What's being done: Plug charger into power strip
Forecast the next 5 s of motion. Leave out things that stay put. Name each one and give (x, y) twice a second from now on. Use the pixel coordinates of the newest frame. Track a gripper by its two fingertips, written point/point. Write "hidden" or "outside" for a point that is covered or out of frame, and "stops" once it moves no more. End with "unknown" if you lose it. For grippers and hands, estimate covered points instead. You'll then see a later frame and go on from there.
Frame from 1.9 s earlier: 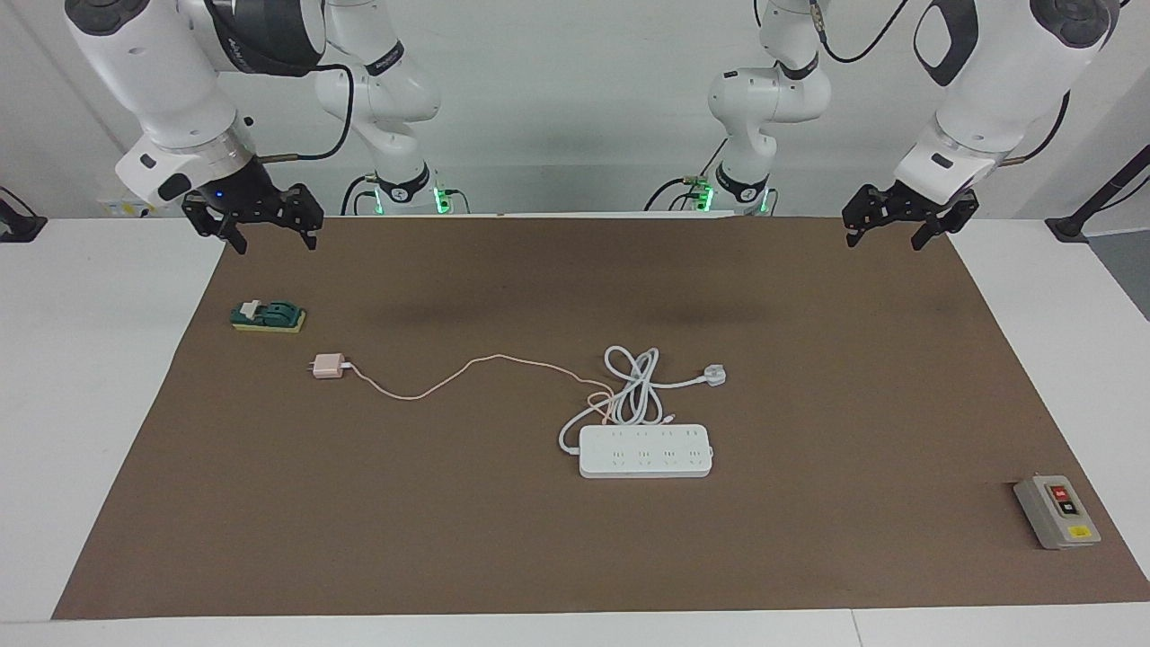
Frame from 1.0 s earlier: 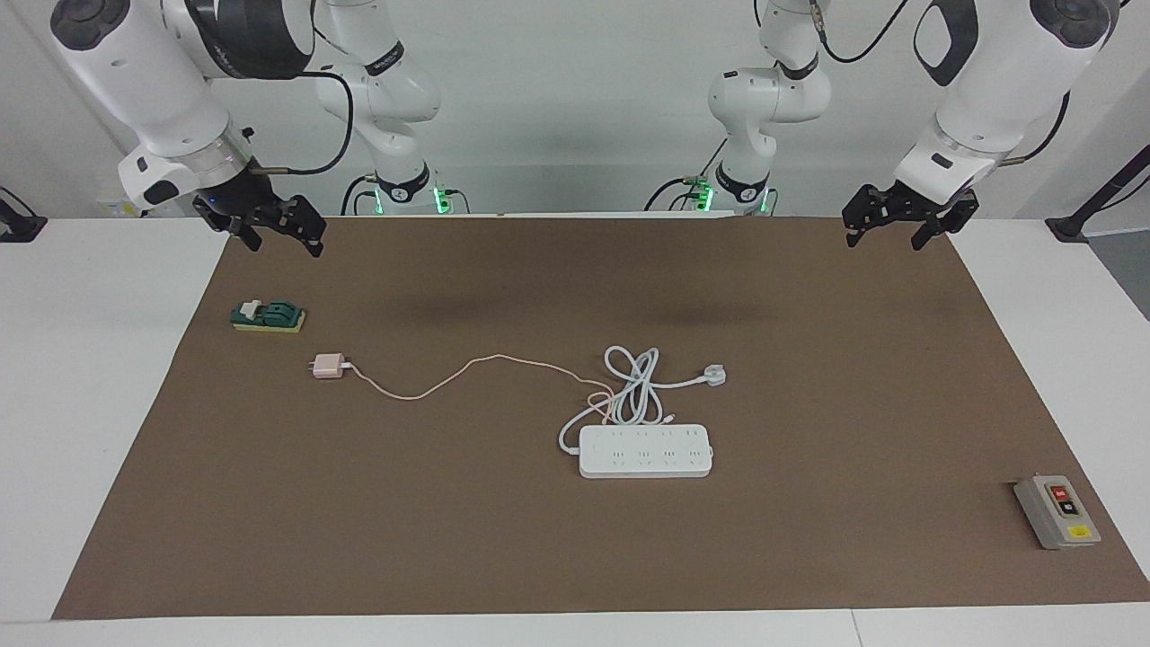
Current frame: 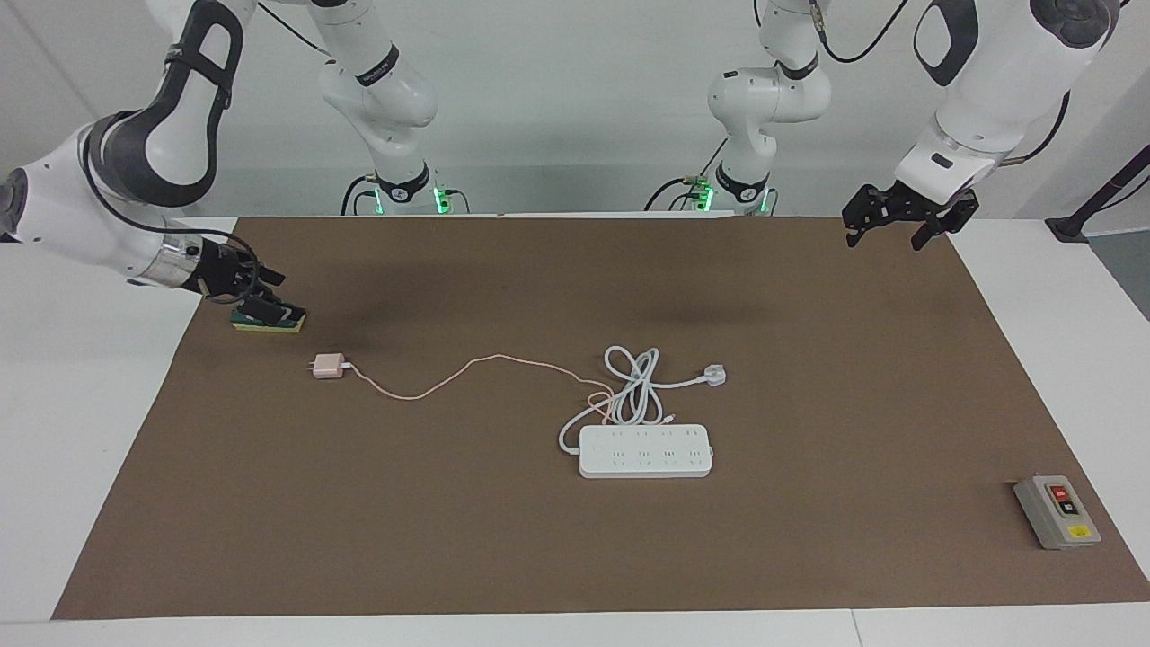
pink charger: (329, 365) (329, 365) (329, 365) (329, 365) (329, 363) (337, 365) (366, 363) (470, 343) (554, 335) (638, 308) (654, 302)
robot's left gripper: (854, 241)/(914, 243) (854, 241)/(914, 243) (843, 240)/(897, 246) (837, 242)/(880, 258) (812, 256)/(841, 277) (789, 262)/(808, 292) (771, 268)/(779, 302) (750, 278)/(749, 314) (706, 270)/(700, 306) (680, 275)/(674, 310) (660, 282)/(656, 317)
robot's right gripper: (296, 288)/(305, 326) (306, 319)/(301, 360) (330, 338)/(328, 375) (335, 348)/(330, 385) (340, 357)/(337, 377) (344, 358)/(341, 378) (384, 354)/(385, 377) (472, 335)/(475, 361) (590, 322)/(595, 347) (637, 304)/(643, 328) (657, 298)/(662, 322)

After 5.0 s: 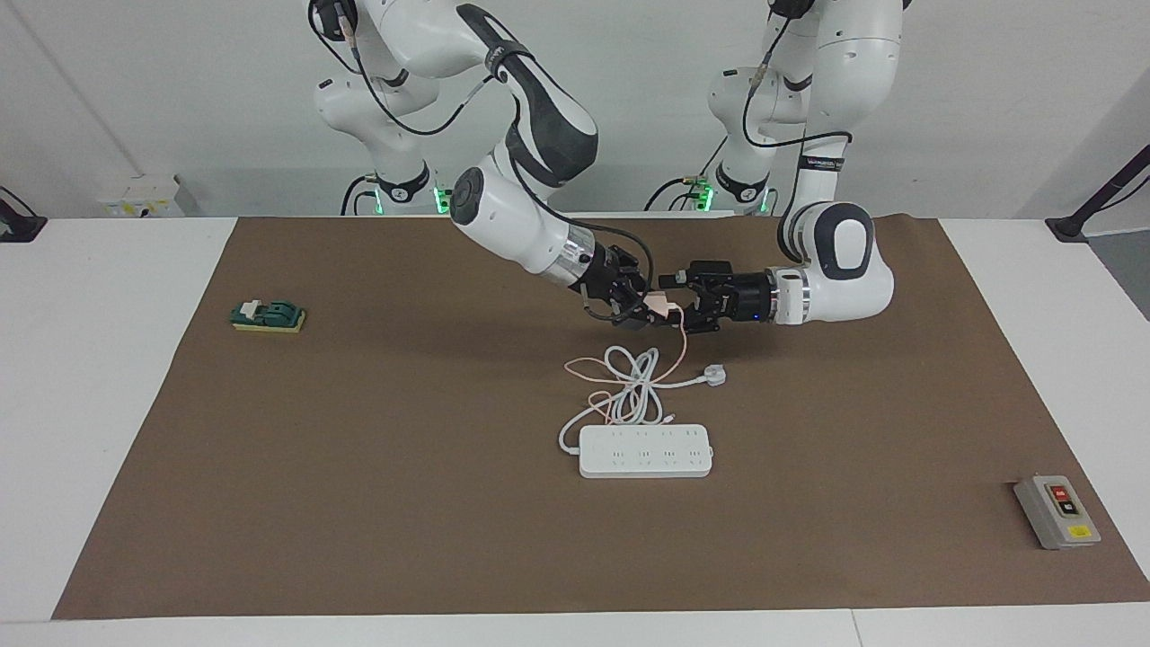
pink charger: (654, 302) (655, 303) (657, 304) (658, 306) (659, 307) (659, 307) (673, 311) (694, 318) (716, 323) (716, 343) (714, 365)
robot's left gripper: (661, 283)/(657, 317) (664, 284)/(659, 318) (662, 287)/(658, 316) (659, 286)/(655, 312) (656, 294)/(654, 308) (656, 296)/(654, 307) (657, 296)/(655, 307) (691, 302)/(693, 315) (719, 313)/(727, 327) (698, 330)/(709, 343) (712, 352)/(723, 365)
robot's right gripper: (657, 297)/(662, 321) (657, 298)/(662, 322) (657, 298)/(662, 322) (656, 299)/(662, 323) (657, 299)/(662, 323) (657, 299)/(662, 323) (642, 292)/(649, 337) (559, 315)/(559, 366) (467, 312)/(478, 355) (378, 293)/(417, 313) (312, 276)/(372, 279)

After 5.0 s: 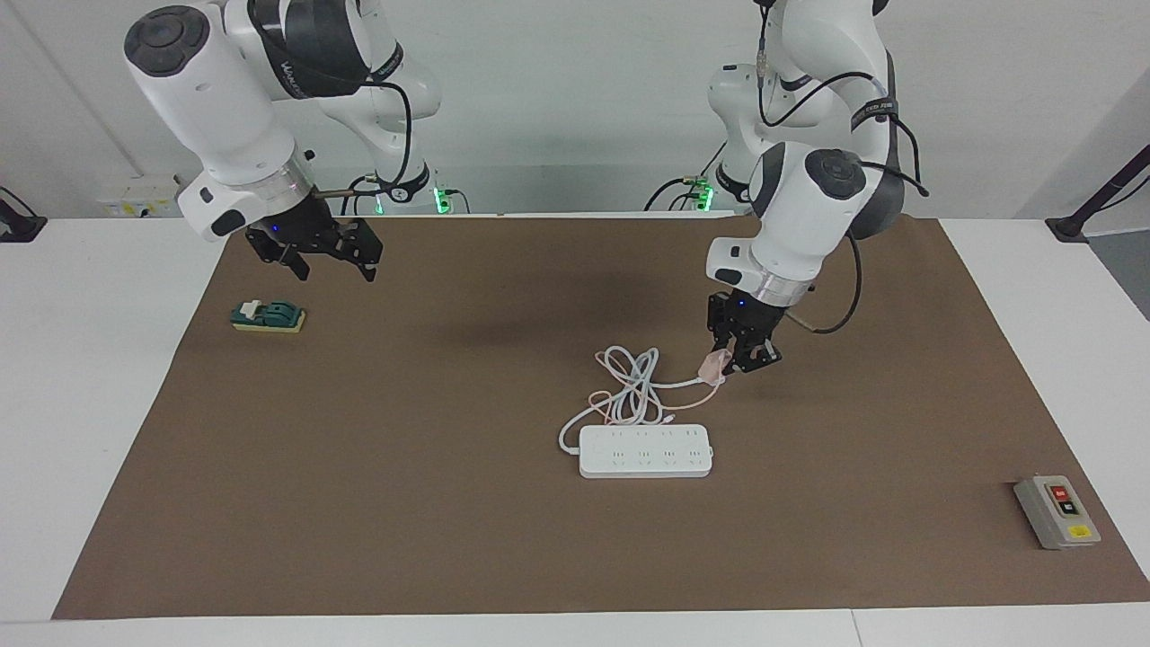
pink charger: (713, 367) (713, 399) (709, 411) (707, 418) (706, 420) (702, 423) stops
robot's left gripper: (715, 354)/(726, 367) (721, 396)/(729, 410) (719, 411)/(723, 425) (717, 412)/(720, 426) (715, 416)/(719, 431) (712, 418)/(715, 433) stops
robot's right gripper: (309, 275)/(370, 276) (277, 253)/(343, 253) (273, 244)/(339, 245) (277, 245)/(341, 245) stops

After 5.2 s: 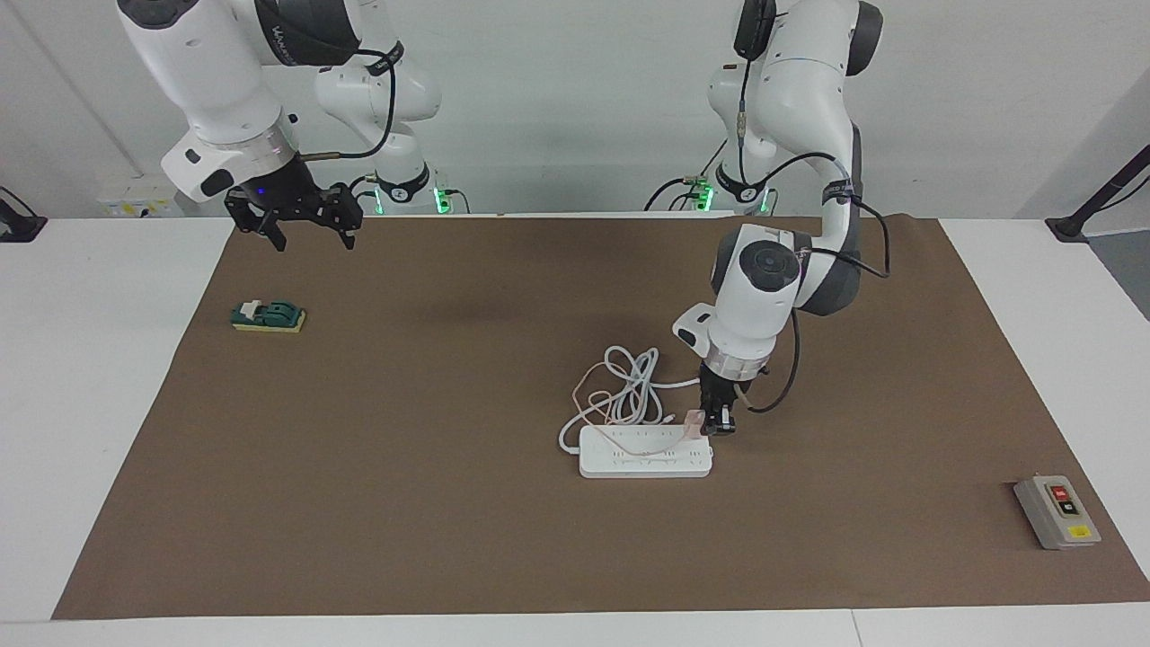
robot's left gripper: (704, 410)/(708, 425) (703, 410)/(706, 425) (702, 416)/(706, 430) (702, 415)/(705, 429) (702, 416)/(705, 430) (701, 417)/(704, 431) (701, 418)/(705, 433) (701, 418)/(705, 433) (702, 420)/(705, 435) (701, 420)/(705, 434) (694, 407)/(704, 453)

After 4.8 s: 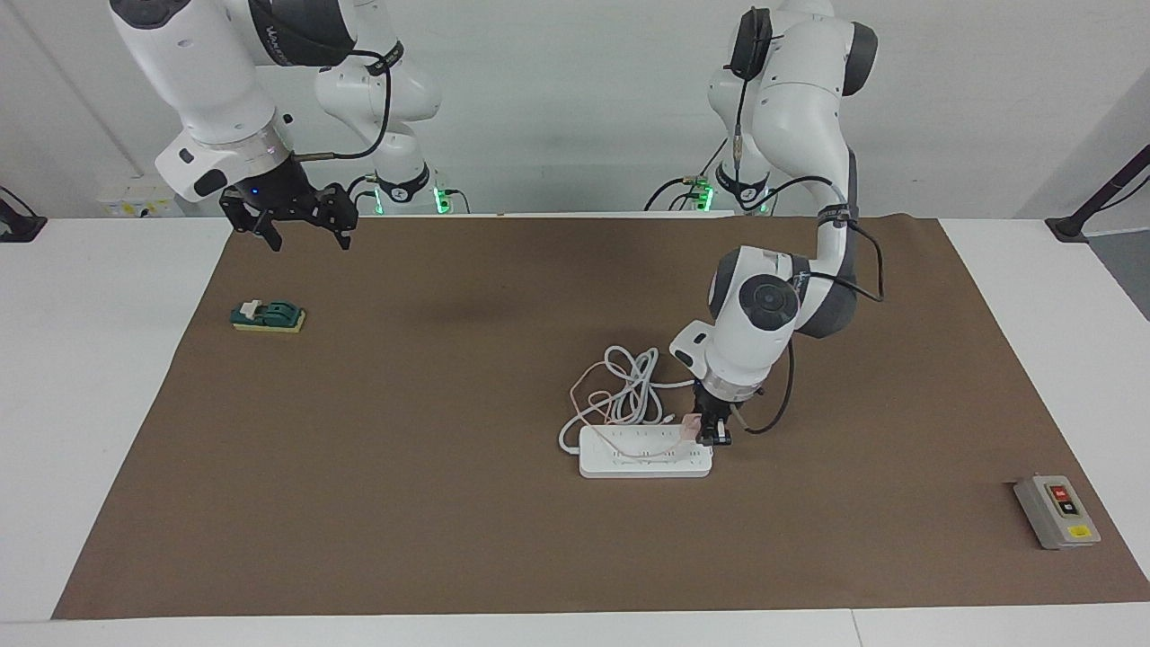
robot's left gripper: (694, 413)/(701, 449) (703, 406)/(714, 452) (738, 344)/(766, 392) (800, 247)/(850, 288) (828, 241)/(891, 256) (851, 220)/(910, 222) (858, 207)/(916, 206) (861, 210)/(918, 207) (869, 223)/(924, 218) stops

